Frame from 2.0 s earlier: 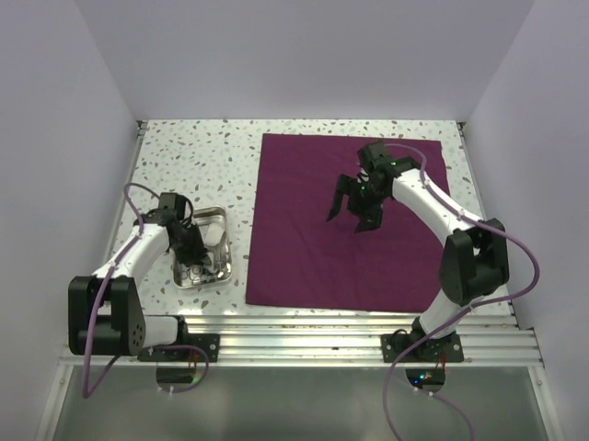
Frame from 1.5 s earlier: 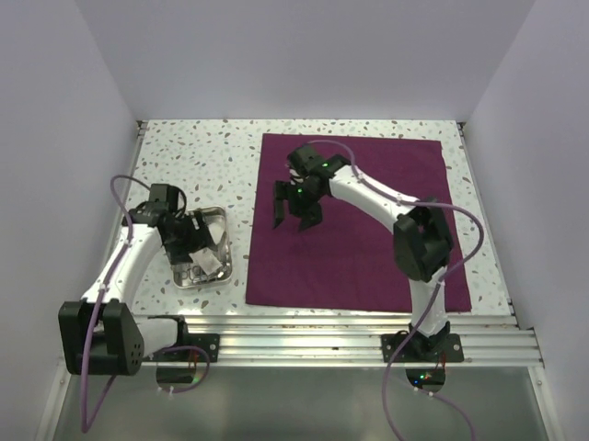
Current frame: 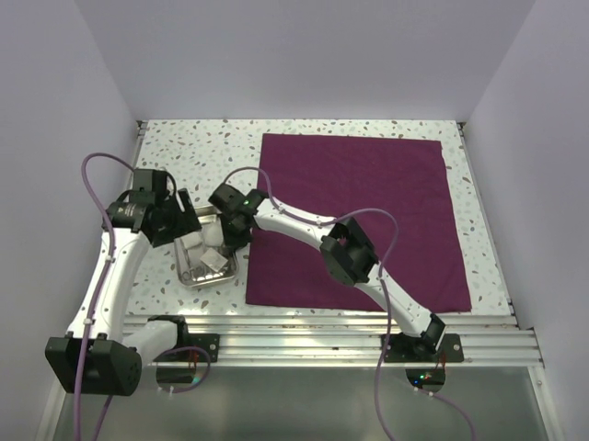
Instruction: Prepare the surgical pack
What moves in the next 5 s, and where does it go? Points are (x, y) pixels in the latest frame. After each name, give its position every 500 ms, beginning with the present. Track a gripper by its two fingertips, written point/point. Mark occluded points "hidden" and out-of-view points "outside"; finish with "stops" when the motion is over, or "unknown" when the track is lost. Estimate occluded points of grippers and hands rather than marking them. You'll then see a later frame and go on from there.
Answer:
steel instrument tray: (205, 247) (215, 244) (244, 209) (316, 196) (345, 221) (347, 220) (348, 220) (348, 220) (348, 220) (326, 216) (312, 211)
purple cloth: (354, 224) (354, 224) (354, 224) (354, 224) (354, 224) (354, 224) (354, 224) (354, 224) (354, 224) (328, 218) (312, 217)
white square packet: (214, 260) (228, 252) (260, 220) (333, 212) (363, 236) (365, 233) (364, 233) (364, 233) (364, 233) (345, 223) (333, 214)
robot's left gripper: (174, 238)/(199, 228) (168, 230)/(195, 220) (171, 227)/(199, 216) (186, 250)/(213, 238) (203, 265)/(228, 252) (211, 264)/(235, 251) (226, 260)/(245, 252) (274, 213)/(274, 213) (278, 211)/(278, 211) (250, 233)/(250, 233) (238, 233)/(241, 232)
robot's right gripper: (230, 251)/(230, 251) (241, 246)/(242, 246) (269, 206)/(270, 206) (342, 199)/(342, 199) (369, 219)/(369, 219) (369, 217)/(370, 217) (364, 219)/(376, 211) (383, 181)/(383, 181) (390, 205)/(390, 205) (347, 190)/(347, 190) (331, 179)/(333, 179)

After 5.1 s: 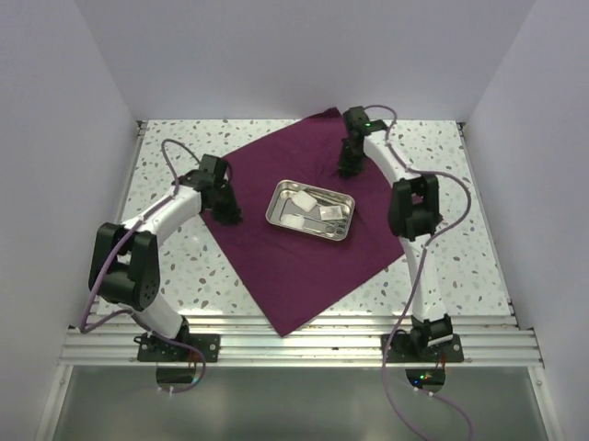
robot's left gripper: (238, 223)/(242, 222) (248, 215)/(252, 213) (243, 235)/(247, 233) (244, 221)/(248, 219) (261, 223)/(265, 221) (264, 227)/(268, 226) (247, 224)/(260, 220) (230, 208)/(247, 204) (196, 211)/(216, 201) (182, 218)/(202, 207) (227, 228)/(227, 228)
robot's right gripper: (342, 177)/(344, 177) (392, 203)/(395, 204) (394, 213)/(397, 214) (385, 206)/(387, 206) (365, 217)/(365, 217) (355, 208)/(355, 208) (373, 199)/(379, 200) (334, 241)/(360, 237) (294, 319)/(310, 297) (283, 335)/(293, 315) (313, 266)/(327, 259)

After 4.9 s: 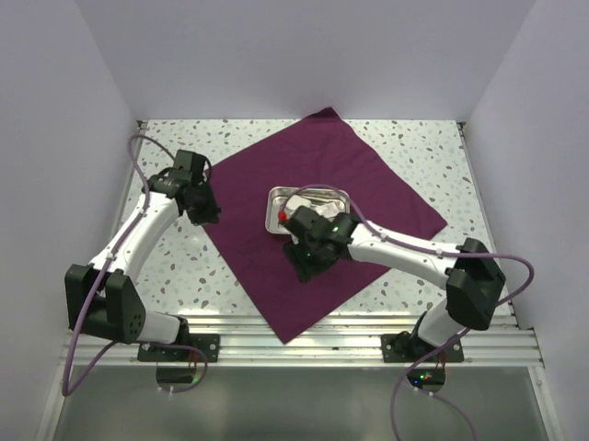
purple cloth: (310, 219) (310, 219) (310, 219) (310, 219) (310, 219) (310, 219) (310, 217) (310, 212) (311, 197) (313, 190) (313, 188)
robot's left gripper: (218, 221)/(218, 221) (262, 247)/(262, 247) (273, 240)/(273, 240) (261, 242)/(261, 242) (206, 236)/(211, 233) (196, 224)/(199, 222) (195, 224)/(198, 222) (191, 218)/(194, 216) (193, 218)/(196, 216) (197, 221)/(199, 220) (201, 219)/(203, 218)
robot's right gripper: (301, 279)/(315, 270) (342, 247)/(357, 244) (345, 256)/(361, 252) (315, 289)/(334, 275) (283, 341)/(293, 317) (282, 350)/(288, 334) (284, 335)/(285, 333) (283, 271)/(283, 271) (298, 177)/(298, 177) (319, 161)/(319, 161) (316, 170)/(316, 170)

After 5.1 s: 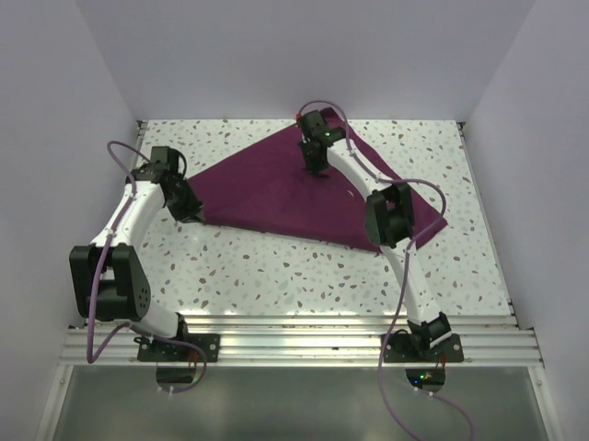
purple cloth: (313, 188) (313, 188) (313, 188) (312, 189) (310, 190) (311, 197) stops
robot's left gripper: (201, 220)/(203, 218) (202, 219)/(204, 218) (208, 204)/(208, 204) (218, 193)/(218, 193) (216, 211)/(216, 211) (208, 232)/(208, 232) (204, 240)/(204, 240) (196, 240)/(201, 238) (198, 210)/(208, 205) (196, 201)/(210, 195) (184, 202)/(202, 194)
robot's right gripper: (316, 170)/(316, 170) (317, 168)/(318, 167) (331, 151)/(347, 153) (392, 180)/(394, 180) (387, 218)/(387, 218) (389, 235)/(389, 235) (389, 224)/(389, 224) (400, 215)/(405, 218) (406, 202)/(419, 212) (426, 206)/(447, 221) (430, 221)/(449, 236)

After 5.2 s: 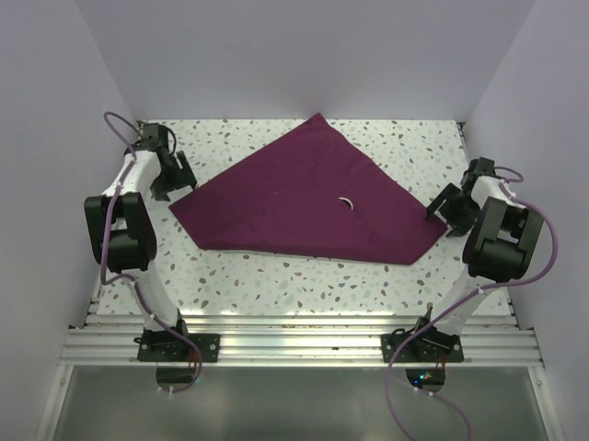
purple cloth: (311, 200) (311, 200) (311, 200) (320, 200) (328, 200) (334, 201) (338, 202) stops
robot's left gripper: (171, 199)/(193, 189) (162, 213)/(181, 201) (174, 205)/(185, 197) (190, 203)/(190, 203) (252, 169)/(252, 169) (299, 165)/(299, 165) (338, 178)/(338, 178) (343, 182)/(344, 181) (325, 177)/(342, 169) (280, 162)/(300, 159) (271, 186)/(291, 183)
robot's right gripper: (428, 219)/(446, 235) (425, 215)/(443, 231) (425, 213)/(442, 229) (426, 215)/(444, 231) (426, 220)/(435, 227) (410, 229)/(411, 229) (410, 229)/(411, 230) (410, 229)/(411, 230) (416, 218)/(428, 227) (444, 225)/(458, 238) (435, 228)/(447, 240)

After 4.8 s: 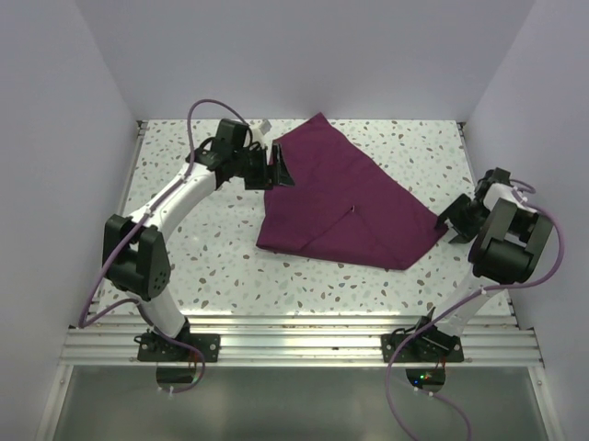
purple cloth: (341, 203) (341, 203) (337, 202) (321, 194) (307, 188) (307, 189) (324, 193) (333, 195) stops
robot's left gripper: (273, 187)/(294, 183) (268, 188)/(289, 185) (264, 189)/(285, 186) (244, 192)/(267, 187) (221, 200)/(245, 193) (221, 203)/(244, 196) (226, 205)/(249, 199) (277, 208)/(293, 208) (352, 224)/(352, 224) (365, 243)/(365, 243) (362, 246)/(362, 246)
robot's right gripper: (436, 228)/(449, 241) (430, 223)/(439, 232) (424, 218)/(424, 218) (365, 161)/(365, 161) (297, 160)/(297, 160) (344, 166)/(345, 166) (418, 187)/(419, 187) (428, 209)/(438, 215) (430, 214)/(448, 226) (428, 213)/(445, 225) (401, 205)/(413, 214)

